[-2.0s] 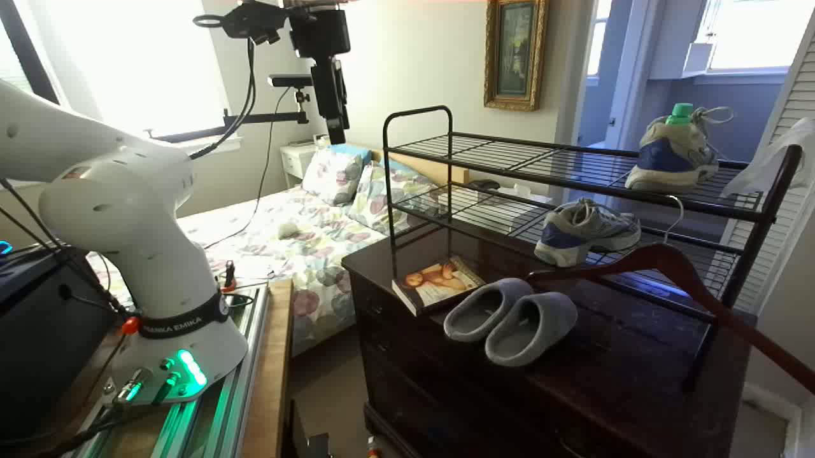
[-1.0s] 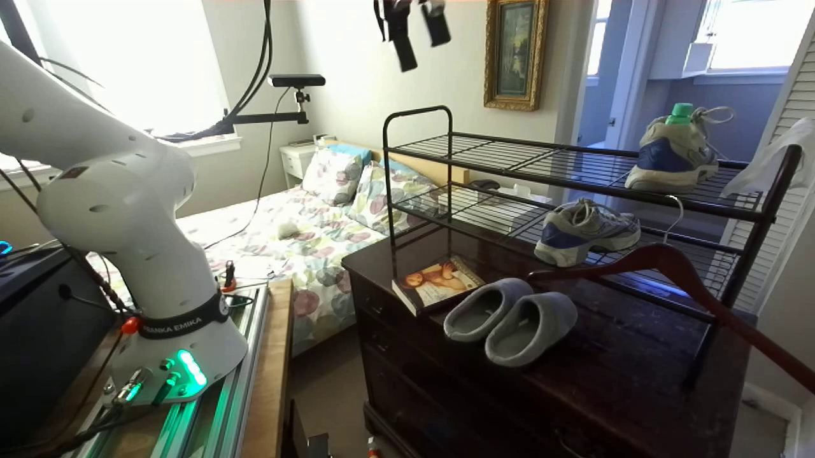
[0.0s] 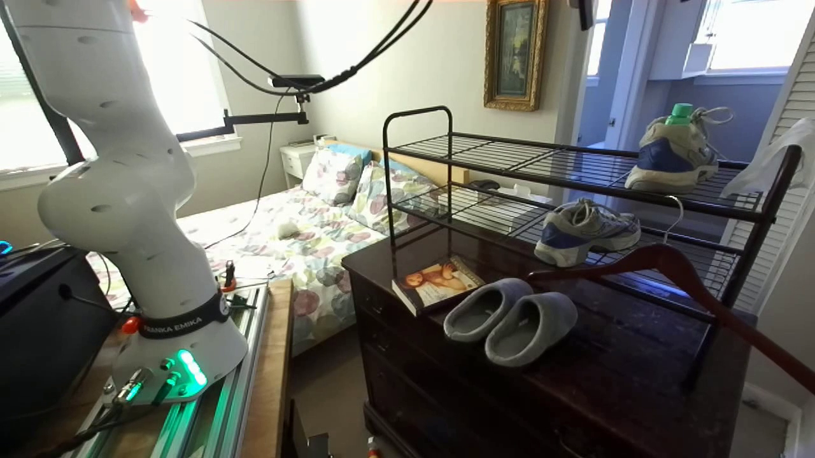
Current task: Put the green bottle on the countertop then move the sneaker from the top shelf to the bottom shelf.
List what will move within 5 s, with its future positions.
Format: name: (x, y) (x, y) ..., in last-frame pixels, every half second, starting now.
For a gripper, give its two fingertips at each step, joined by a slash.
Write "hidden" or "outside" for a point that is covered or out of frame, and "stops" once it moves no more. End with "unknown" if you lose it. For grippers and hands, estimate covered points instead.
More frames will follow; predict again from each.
green bottle: (678, 130) (678, 130) (678, 130) (678, 130) (678, 130) (678, 130) (678, 130) (678, 130) (678, 130) (670, 92) (662, 49)
gripper: outside/(595, 27) (735, 62)/(642, 76) (737, 90)/(654, 98) (719, 105)/(647, 112) (698, 120)/(631, 124) (700, 116)/(632, 121) (704, 114)/(635, 119) (716, 106)/(646, 114) (699, 123)/(651, 125) (689, 123)/(669, 124) (687, 65)/(666, 69)

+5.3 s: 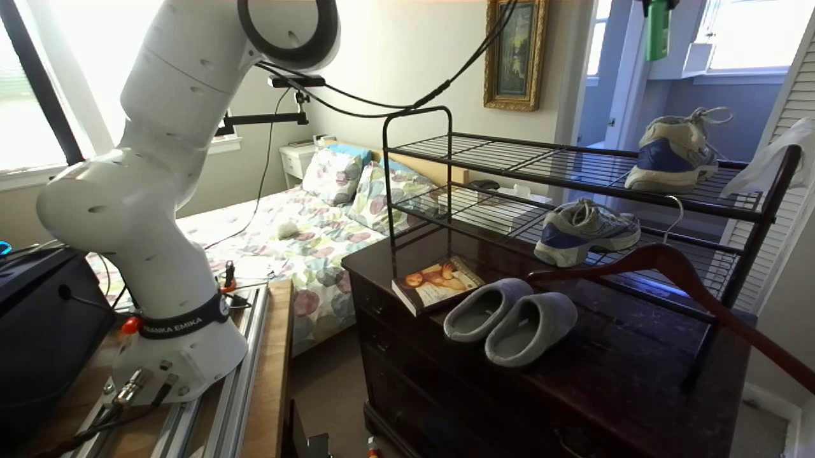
green bottle: (657, 25) (641, 19) (624, 19) (612, 44) (630, 108) (632, 233) (635, 343) (646, 363) (653, 382) (659, 401) (661, 413)
gripper: (675, 6)/(655, 13) outside outside (641, 16)/(625, 20) (659, 91)/(644, 91) (689, 292)/(675, 281) (657, 346)/(639, 330) (675, 368)/(653, 352) (702, 452)/(674, 439) (743, 436)/(714, 430) (677, 403)/(654, 394)

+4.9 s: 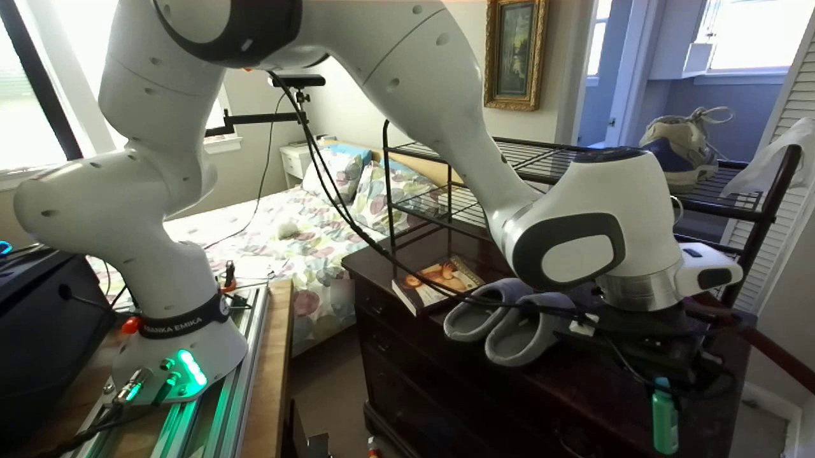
green bottle: (665, 417) (641, 386) (629, 377) (631, 372) (628, 388) (632, 397) (640, 398) (647, 399) (652, 402) stops
gripper: (681, 406)/(657, 398) (655, 379)/(635, 369) (648, 378)/(628, 365) (647, 366)/(629, 354) (644, 387)/(627, 375) (648, 396)/(629, 385) (657, 391)/(637, 382) (665, 392)/(644, 382) (676, 399)/(637, 380) (693, 402)/(626, 371) (693, 356)/(624, 331)

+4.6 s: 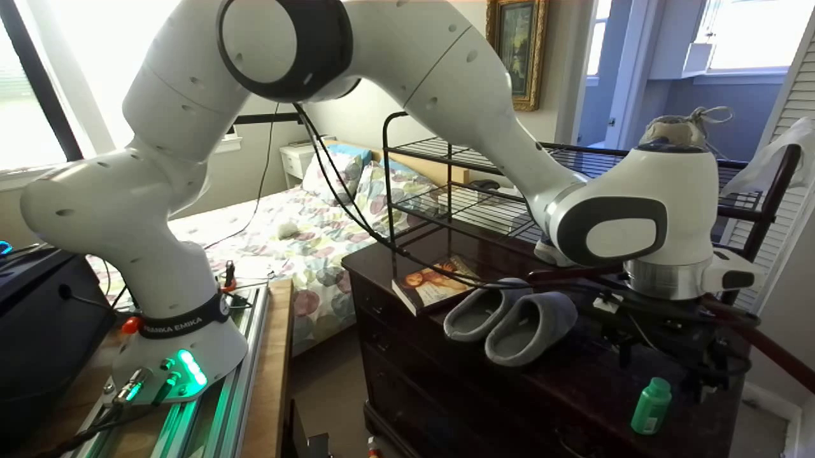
white and blue sneaker: (674, 154) (674, 154) (674, 154) (674, 154) (674, 154) (674, 154) (674, 154) (674, 154) (675, 154) (678, 155) (689, 147)
gripper: (696, 400)/(627, 369) (682, 338)/(615, 314) (626, 247)/(558, 235) (694, 185)/(604, 208) (713, 174)/(620, 202) (782, 17)/(691, 80) (716, 62)/(649, 98) (698, 102)/(632, 123) (683, 138)/(622, 147) (678, 150)/(651, 155) (676, 145)/(659, 148)

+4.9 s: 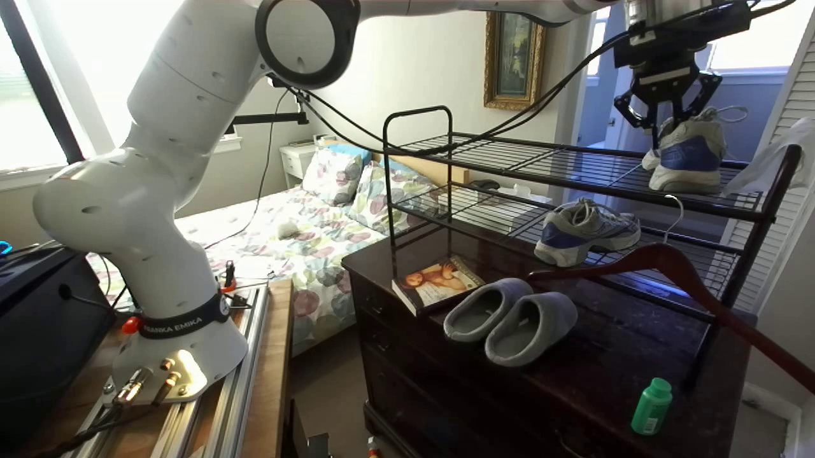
white and blue sneaker: (688, 154) (696, 102) (645, 135) (600, 155) (553, 160) (504, 164) (455, 168) (478, 198) (500, 215) (506, 218) (508, 215)
gripper: (676, 145)/(659, 148) (682, 92)/(674, 95) (625, 123)/(618, 125) (580, 142)/(574, 145) (516, 153)/(513, 156) (505, 151)/(502, 153) (430, 151)/(428, 154) (432, 188)/(430, 190) (484, 201)/(480, 202) (474, 211)/(471, 212) (483, 213)/(479, 215)

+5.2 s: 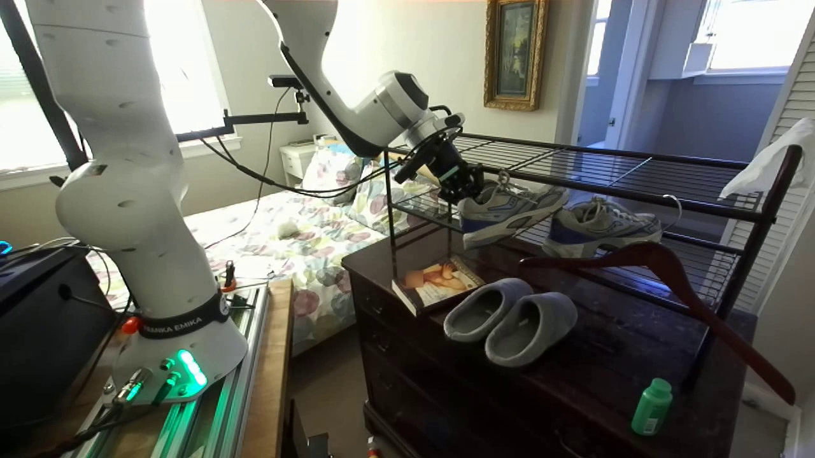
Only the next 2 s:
white and blue sneaker: (508, 214) (522, 217) (529, 228) stops
gripper: (484, 211)/(481, 213) (505, 205)/(501, 207) (520, 205)/(509, 210) (504, 178)/(482, 194) (489, 193)/(467, 197)

